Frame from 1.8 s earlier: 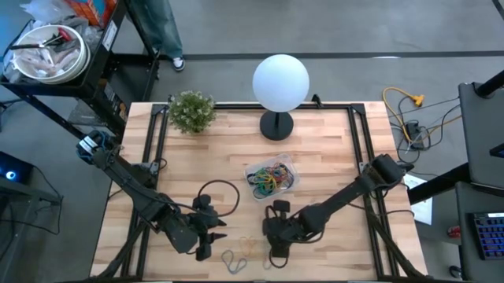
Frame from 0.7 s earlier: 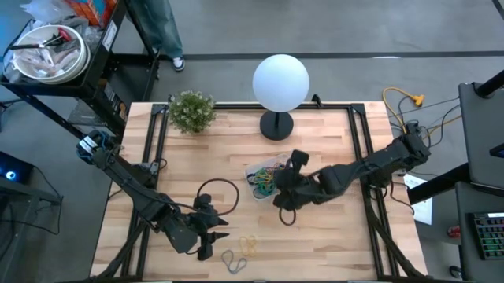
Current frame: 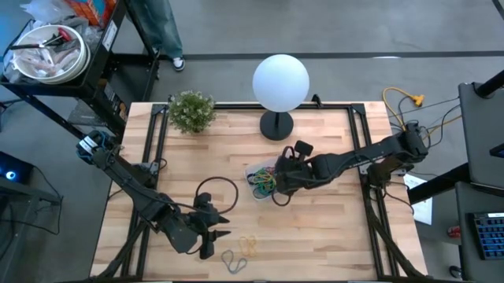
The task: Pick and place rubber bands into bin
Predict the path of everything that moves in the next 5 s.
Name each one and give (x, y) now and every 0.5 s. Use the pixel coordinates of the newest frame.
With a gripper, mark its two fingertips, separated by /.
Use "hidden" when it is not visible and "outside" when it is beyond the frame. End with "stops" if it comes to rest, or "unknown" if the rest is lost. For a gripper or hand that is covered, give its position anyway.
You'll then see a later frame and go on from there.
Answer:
yellow rubber band: (248, 246) (248, 246) (248, 246) (248, 246) (248, 246) (248, 246) (248, 246) (248, 246) (246, 244) (245, 243) (247, 232)
robot's left gripper: (229, 222)/(230, 231) (230, 221)/(231, 229) (230, 222)/(231, 231) (230, 237)/(229, 246) (241, 232)/(240, 240) (247, 235)/(246, 242) (241, 234)/(240, 239) (238, 232)/(238, 238) (239, 237)/(239, 238) (236, 236)/(236, 236) (245, 226)/(245, 226)
robot's right gripper: (284, 162)/(284, 162) (283, 174)/(284, 174) (278, 181)/(279, 175) (277, 213)/(277, 204) (285, 235)/(285, 227) (288, 238)/(289, 231) (288, 238)/(289, 231) (287, 236)/(288, 229) stops

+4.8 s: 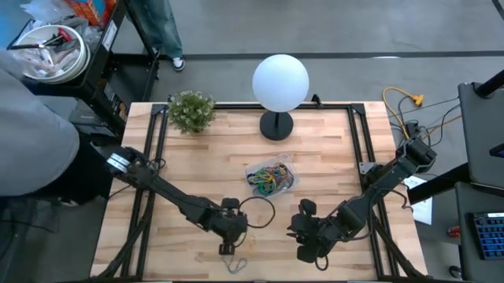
yellow rubber band: (244, 242) (252, 218) (260, 194) (267, 180) stops
robot's left gripper: (241, 232)/(241, 232) (250, 210)/(250, 210) (262, 185)/(262, 185) (266, 166)/(266, 166) (268, 177)/(268, 177) (268, 176)/(269, 178) (268, 176)/(270, 184) (244, 222)/(242, 229) (232, 238)/(229, 246) (232, 249)/(230, 257) (229, 247)/(227, 255)

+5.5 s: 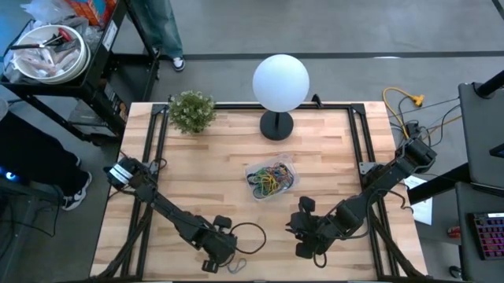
gray rubber band: (233, 263) (233, 262) (232, 261) (230, 261) (236, 248) (250, 216) (266, 184) (275, 172) stops
robot's left gripper: (224, 250)/(223, 254) (222, 252)/(220, 256) (212, 243)/(212, 247) (208, 241)/(208, 244) (217, 240)/(217, 240) (243, 216)/(243, 216) (263, 176)/(263, 176) (268, 162)/(268, 162) (268, 175)/(268, 175) (269, 177)/(271, 182) (278, 169)/(281, 176)

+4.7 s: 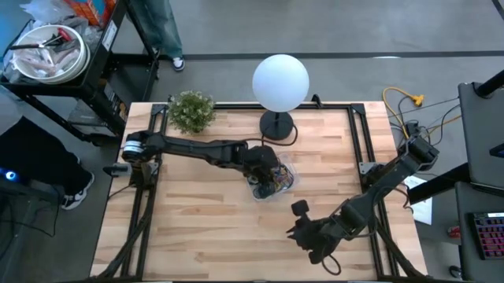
robot's left gripper: (272, 174)/(275, 182) (284, 159)/(285, 168) (269, 143)/(269, 155) (241, 144)/(240, 155) (227, 146)/(227, 156) (217, 149)/(217, 158) (205, 147)/(205, 157) (200, 150)/(199, 160) (192, 154)/(192, 164) (192, 165)/(190, 174) (195, 167)/(192, 177)
robot's right gripper: (288, 235)/(287, 232) (288, 220)/(287, 217) (287, 165)/(286, 162) (296, 146)/(295, 143) (305, 150)/(305, 147) (324, 150)/(324, 148) (326, 152)/(326, 149) (324, 154)/(324, 151) (328, 153)/(327, 151) (327, 153)/(327, 151) (328, 149)/(328, 147)

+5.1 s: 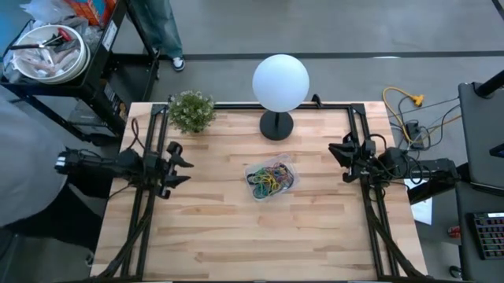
robot's right gripper: (328, 147)/(328, 145) (328, 147)/(328, 145) (323, 150)/(323, 148) (321, 154)/(321, 152) (321, 156)/(321, 154) (320, 157)/(320, 155) (316, 160)/(317, 158) (315, 167)/(315, 165) stops

